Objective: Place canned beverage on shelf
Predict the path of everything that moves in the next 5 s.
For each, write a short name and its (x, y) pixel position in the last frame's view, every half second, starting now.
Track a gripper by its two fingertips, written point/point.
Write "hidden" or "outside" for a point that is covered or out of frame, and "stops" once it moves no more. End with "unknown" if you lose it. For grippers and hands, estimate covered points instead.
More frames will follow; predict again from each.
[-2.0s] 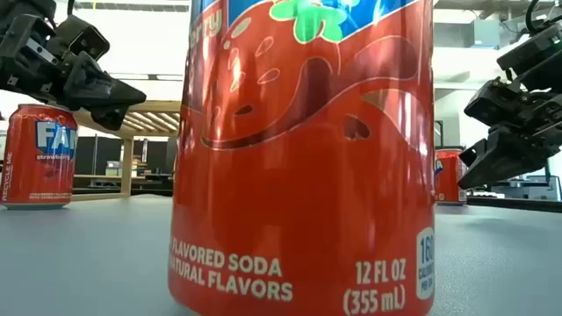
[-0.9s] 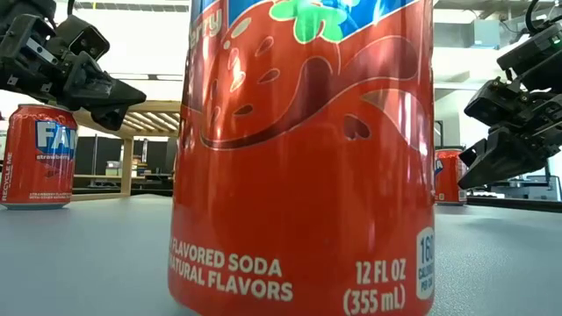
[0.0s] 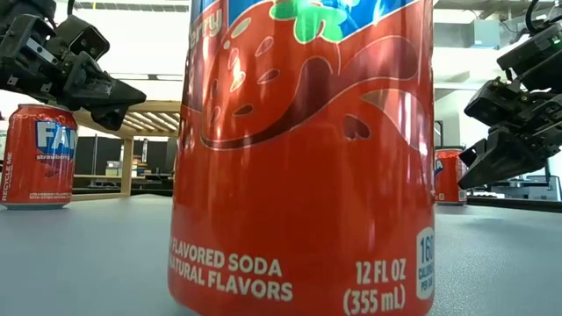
robot's left gripper: (140, 104)/(140, 104) (141, 101)/(141, 101) (153, 90)/(153, 90) (119, 2)/(119, 2) (157, 5)/(157, 5) (163, 24)/(163, 24) (162, 27)/(164, 28) (161, 30)/(164, 32) (163, 36)/(164, 38) stops
robot's right gripper: (450, 185)/(450, 185) (450, 185)/(450, 185) (437, 175)/(437, 175) (398, 69)/(398, 69) (373, 21)/(373, 21) (337, 70)/(338, 72) (348, 80)/(350, 85) (381, 77)/(378, 91) (401, 100)/(392, 111) (395, 117)/(391, 123) (401, 144)/(397, 147)

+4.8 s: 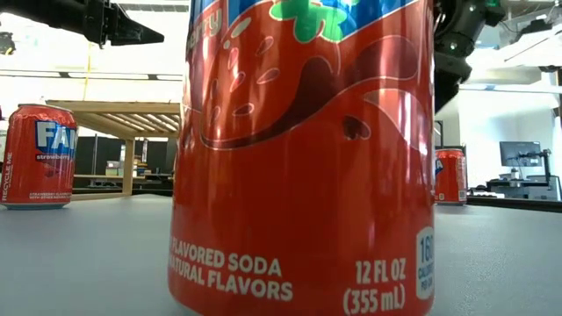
robot's left gripper: (163, 37)/(164, 39) (163, 38)/(163, 41) (163, 38)/(163, 41) (163, 39)/(163, 42) (163, 39)/(163, 42) (163, 40)/(163, 42) (163, 41)/(163, 43) (166, 46)/(165, 49) stops
robot's right gripper: (399, 135)/(396, 140) (389, 139)/(391, 144) (388, 140)/(401, 146) (385, 137)/(403, 145) (384, 142)/(408, 148) (387, 154)/(406, 157) (375, 135)/(388, 139) (326, 58)/(329, 63) (293, 54)/(290, 60) (279, 75)/(275, 79) (276, 72)/(271, 77)

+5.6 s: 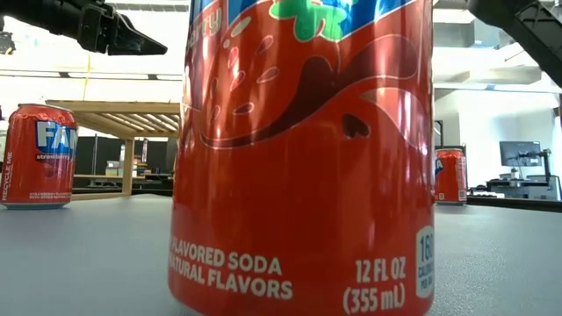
robot's right gripper: (264, 55)/(256, 61) (271, 65)/(265, 72) (272, 66)/(264, 74) (282, 69)/(275, 78) (312, 61)/(312, 62) (343, 114)/(343, 114) (358, 162)/(356, 163) (366, 172)/(358, 170) (379, 207)/(369, 201) (366, 173)/(363, 171) (321, 45)/(317, 55)

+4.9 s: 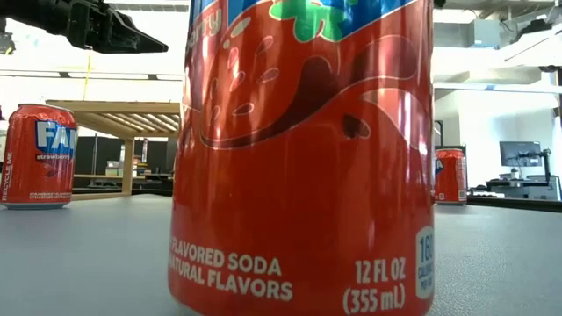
blue Red Bull can: hidden hidden (171, 32) (146, 88) (144, 130) (146, 139) stops
robot's left gripper: (166, 48)/(163, 49) (167, 44)/(163, 44) (167, 41)/(161, 36) (164, 37)/(154, 27) (156, 37)/(141, 24) (154, 37)/(138, 22) (155, 37)/(139, 23) (162, 56)/(148, 39) (160, 22)/outside (159, 5)/outside outside
robot's right gripper: (334, 77)/(330, 84) outside outside (114, 59)/(136, 77) (116, 107)/(140, 120) (111, 107)/(142, 123) (126, 78)/(153, 94) outside outside outside/(324, 5) (359, 55)/(361, 57)

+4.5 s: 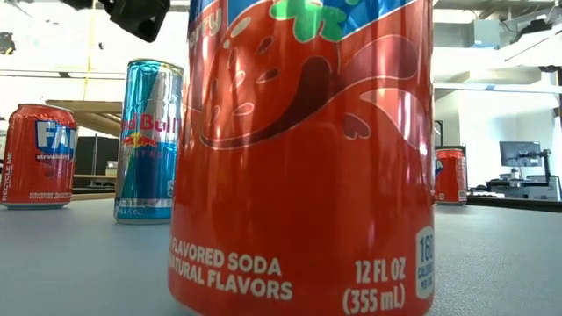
robot's left gripper: (159, 5)/outside outside (164, 12)/outside (191, 44)/(152, 16) (193, 78)/(155, 59) (186, 89)/(149, 72) (187, 94)/(150, 75) (185, 93)/(154, 76) (194, 51)/(167, 31) outside (267, 31)/(265, 23)
robot's right gripper: outside/(324, 5) (359, 55)/(361, 57) (380, 41)/(381, 58) (373, 53)/(373, 67) stops

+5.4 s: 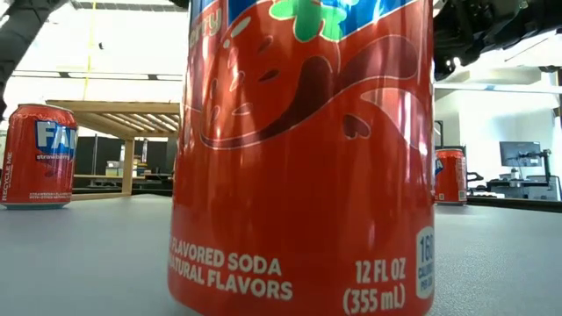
robot's left gripper: (270, 60)/(270, 51) (268, 73)/(267, 65) (269, 79)/(267, 72) (268, 82)/(266, 73) (269, 76)/(267, 67) (261, 47)/(260, 37) (234, 32)/(235, 18) outside (198, 16)/outside (199, 46)/(195, 29) (185, 31)/(182, 14)
robot's right gripper: (379, 52)/(374, 68) (381, 55)/(375, 70) (378, 58)/(372, 70) (376, 60)/(372, 71) (376, 60)/(372, 71) (364, 57)/(364, 67) (356, 74)/(365, 79) (379, 106)/(394, 109) (415, 118)/(437, 117) (427, 146)/(448, 140) (426, 152)/(448, 147)

